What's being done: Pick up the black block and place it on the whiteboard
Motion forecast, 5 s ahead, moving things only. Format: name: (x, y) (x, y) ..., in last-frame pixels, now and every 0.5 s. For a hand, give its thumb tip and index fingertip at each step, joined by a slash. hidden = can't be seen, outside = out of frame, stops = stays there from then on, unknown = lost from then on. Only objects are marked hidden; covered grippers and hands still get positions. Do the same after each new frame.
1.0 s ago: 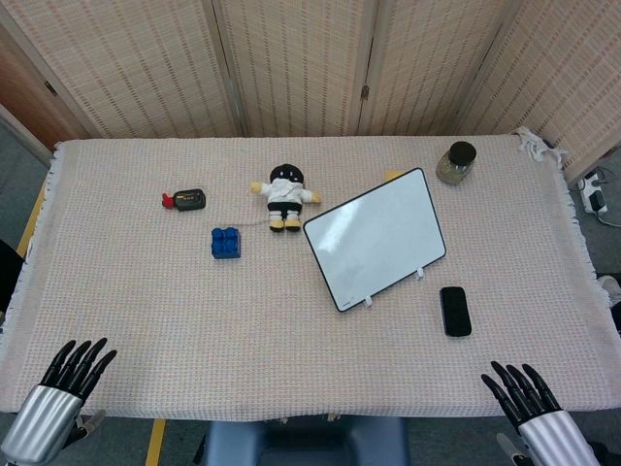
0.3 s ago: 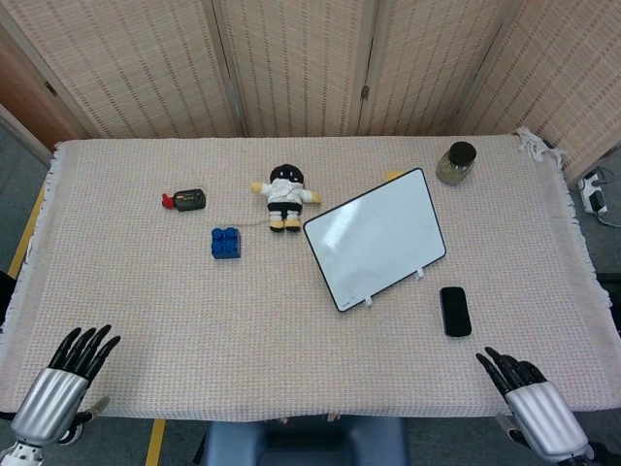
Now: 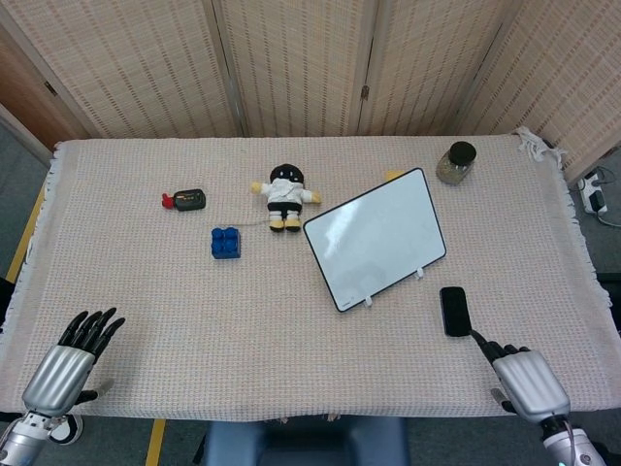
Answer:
black block: (455, 312) (455, 312) (455, 312) (455, 312) (456, 311) (468, 301) (474, 297) stops
left robot hand: (112, 382)/(125, 318) (99, 372)/(115, 301) (96, 370)/(113, 298) (97, 372)/(113, 299) (96, 372)/(112, 299) stops
right robot hand: (492, 390)/(472, 331) (476, 365)/(453, 309) (448, 362)/(425, 309) (447, 371)/(419, 320) (452, 376)/(426, 325) (478, 366)/(456, 314) (503, 343)/(488, 292) (498, 318)/(487, 277) (488, 313)/(479, 282) (484, 314)/(474, 278) (481, 314)/(473, 284)

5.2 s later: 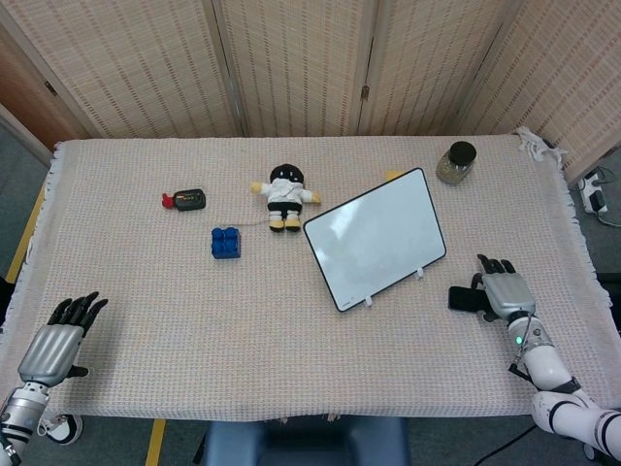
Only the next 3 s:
black block: (475, 300) (461, 277) (424, 241) (392, 227) stops
left robot hand: (92, 371)/(108, 300) (93, 371)/(109, 300) (95, 372)/(112, 301) (90, 371)/(105, 300) (87, 370)/(101, 299) (87, 368)/(97, 301) (92, 366)/(95, 305)
right robot hand: (479, 314)/(473, 286) (467, 291)/(461, 264) (430, 257)/(425, 228) (397, 243)/(395, 205) (412, 254)/(414, 200) (468, 313)/(470, 254) (517, 377)/(517, 315)

